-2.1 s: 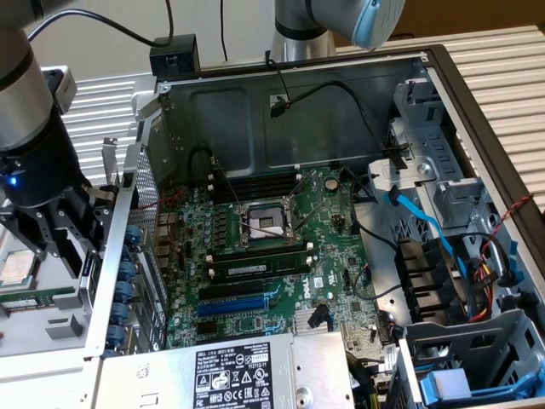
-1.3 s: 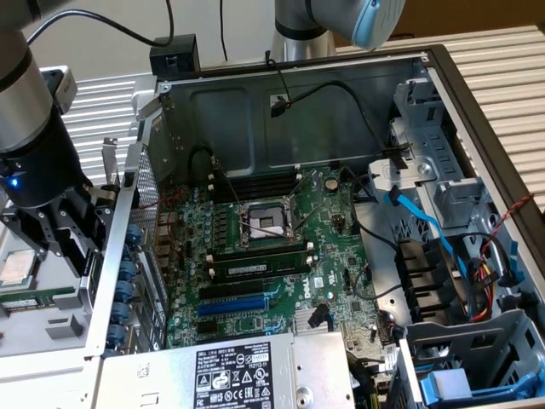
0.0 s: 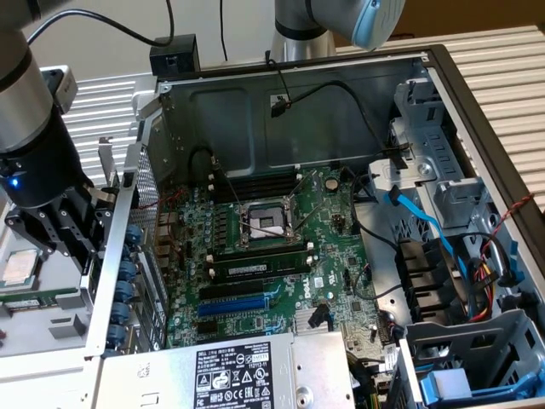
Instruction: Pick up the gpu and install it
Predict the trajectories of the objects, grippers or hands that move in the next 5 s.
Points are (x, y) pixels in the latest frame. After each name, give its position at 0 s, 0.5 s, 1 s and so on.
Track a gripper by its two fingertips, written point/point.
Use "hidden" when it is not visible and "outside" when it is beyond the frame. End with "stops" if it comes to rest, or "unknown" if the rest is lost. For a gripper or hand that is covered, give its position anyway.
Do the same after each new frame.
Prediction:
green graphics card: (99, 245) (99, 245) (99, 245) (98, 241) (97, 238) (96, 230) (94, 223) (93, 216) (93, 216) (90, 229) (88, 241)
black two-finger gripper: (87, 274)/(98, 271) (87, 274)/(98, 271) (87, 274)/(98, 271) (85, 271)/(97, 268) (83, 268)/(95, 265) (81, 261)/(94, 257) (78, 254)/(92, 250) (76, 248)/(90, 244) (76, 248)/(90, 244) (74, 250)/(89, 246) (72, 251)/(87, 248)

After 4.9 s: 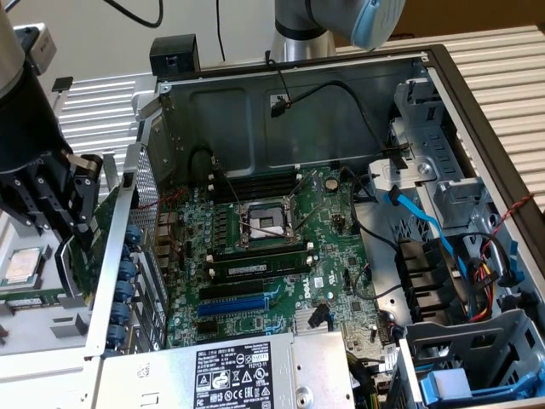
black two-finger gripper: (72, 251)/(87, 248) (73, 253)/(88, 249) (74, 256)/(89, 253) (77, 262)/(92, 259) (79, 269)/(93, 265) (80, 270)/(94, 267) (80, 270)/(95, 266) (81, 269)/(95, 265) (80, 270)/(95, 266) stops

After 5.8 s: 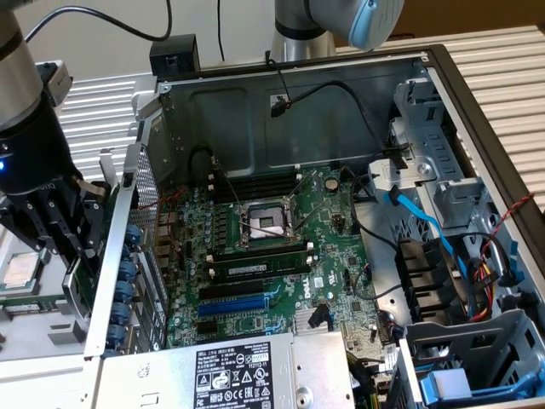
black two-finger gripper: (78, 275)/(93, 271) (72, 274)/(99, 269) (68, 271)/(101, 268) (69, 268)/(102, 264) (70, 265)/(102, 262) (71, 262)/(101, 260) (70, 262)/(101, 260) (70, 265)/(100, 262) (73, 267)/(97, 264) (78, 268)/(93, 266) (78, 268)/(93, 266)

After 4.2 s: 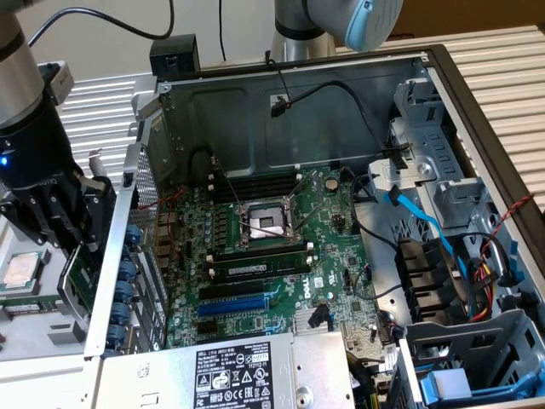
green graphics card: (87, 252) (87, 252) (87, 252) (87, 252) (85, 244) (83, 235) (81, 227) (79, 218) (72, 206) (63, 190) (56, 173)
black two-finger gripper: (78, 268)/(93, 266) (78, 268)/(93, 266) (78, 268)/(93, 266) (78, 268)/(93, 266) (75, 260)/(90, 258) (72, 252)/(87, 250) (69, 243)/(85, 242) (66, 235)/(82, 233) (55, 222)/(72, 222) (46, 205)/(64, 205) (37, 187)/(55, 186)

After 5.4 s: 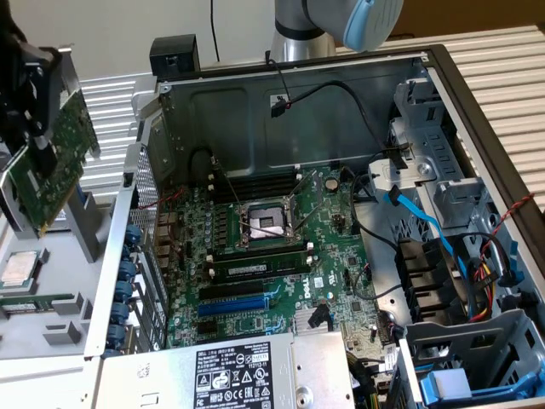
green graphics card: (50, 159) (44, 146) (37, 132) (31, 118) (23, 96) (16, 68) (13, 54) (12, 49) (11, 45) (9, 41) (20, 42)
black two-finger gripper: (30, 172)/(48, 171) (23, 158)/(41, 157) (16, 144)/(34, 143) (8, 128)/(27, 127) (0, 104)/(17, 103) (0, 74)/(7, 73) (0, 60)/(4, 58) (0, 56)/(4, 54) (0, 52)/(4, 50) (0, 48)/(4, 46) (9, 47)/(17, 45)

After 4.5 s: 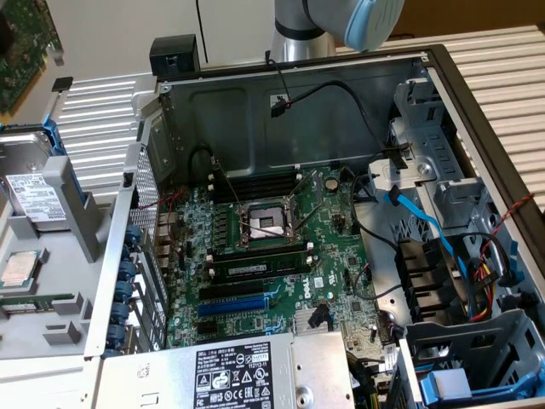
green graphics card: (9, 41) (20, 42) (31, 43) (42, 44) (53, 45) (58, 45) (63, 46) (68, 46) (73, 46) (79, 48) (81, 48)
black two-finger gripper: (0, 48)/(4, 46) (9, 47)/(17, 45) (19, 46)/(30, 44) (28, 46)/(43, 43) (37, 45)/(56, 43) (44, 46)/(62, 43) (50, 47)/(68, 44) (56, 47)/(74, 45) (62, 48)/(80, 46) (70, 50)/(88, 48) (72, 51)/(90, 49)

